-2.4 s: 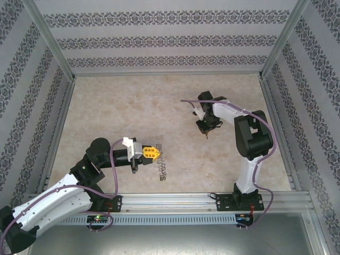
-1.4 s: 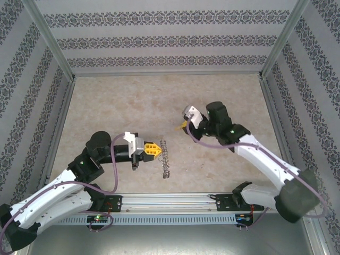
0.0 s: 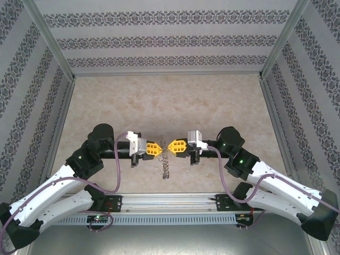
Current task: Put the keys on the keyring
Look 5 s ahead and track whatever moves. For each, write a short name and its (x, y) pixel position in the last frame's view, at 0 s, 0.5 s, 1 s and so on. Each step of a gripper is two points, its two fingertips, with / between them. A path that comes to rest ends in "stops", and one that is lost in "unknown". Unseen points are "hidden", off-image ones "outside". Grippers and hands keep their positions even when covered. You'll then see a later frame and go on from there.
robot's right gripper: (168, 148)/(168, 148) (168, 149)/(168, 149) (168, 150)/(168, 150) (168, 150)/(168, 150) (167, 150)/(167, 150) (166, 151)/(166, 151) (165, 151)/(165, 151) (165, 150)/(165, 150) (164, 150)/(164, 150) (163, 150)/(163, 150) (161, 149)/(161, 149)

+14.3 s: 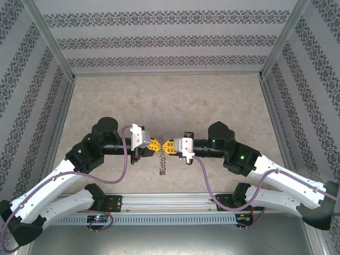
key with yellow tag: (162, 148) (163, 148) (165, 155) (166, 153) (168, 153) (168, 150) (168, 147) (170, 148) (169, 151) stops
robot's left gripper: (161, 148)/(161, 148) (161, 147)/(161, 148) (162, 146)/(162, 147) (163, 147)/(163, 148) (166, 147)/(166, 148) (166, 146)/(166, 146) (167, 143)/(167, 146) (168, 146)/(168, 146) (167, 148)/(167, 148) stops
robot's right gripper: (163, 147)/(163, 147) (165, 147)/(165, 147) (168, 150)/(169, 143) (171, 146)/(172, 141) (168, 149)/(168, 144) (167, 146)/(167, 146) (168, 144)/(168, 144) (169, 147)/(169, 147) (168, 148)/(169, 144) stops

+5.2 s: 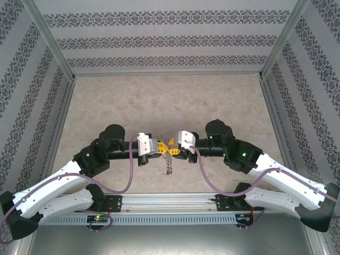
robot's left gripper: (167, 149)/(167, 149) (168, 149)/(168, 150) (167, 146)/(168, 150) (168, 148)/(168, 149) (168, 148)/(168, 149) (171, 149)/(171, 149) (170, 147)/(170, 147) (172, 150)/(172, 150) (171, 143)/(171, 146) (171, 146)/(171, 146) (171, 149)/(171, 149)
robot's right gripper: (168, 151)/(169, 145) (169, 150)/(169, 150) (171, 150)/(171, 150) (170, 150)/(170, 150) (171, 151)/(171, 146) (172, 150)/(172, 150) (172, 147)/(172, 147) (172, 151)/(173, 148) (172, 145)/(172, 145) (173, 147)/(173, 146) (172, 150)/(172, 149)

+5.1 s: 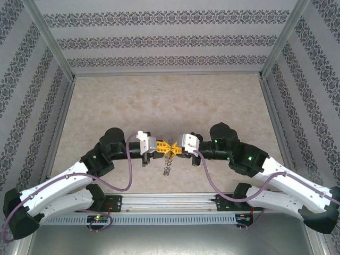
metal disc with keyrings: (169, 157) (170, 149) (170, 153) (169, 156) (169, 156) (169, 155) (169, 153) (168, 152) (170, 155) (171, 153) (170, 149)
key with yellow tag: (172, 155) (171, 146) (171, 148) (172, 149) (172, 149) (173, 149) (171, 147) stops
robot's left gripper: (171, 148)/(171, 149) (170, 142)/(170, 143) (170, 146)/(170, 146) (170, 146)/(170, 146) (170, 141)/(170, 142) (170, 146)/(170, 146) (172, 142)/(172, 143) (169, 143)/(169, 144) (169, 144)/(169, 144) (170, 143)/(170, 143) (168, 141)/(168, 141)

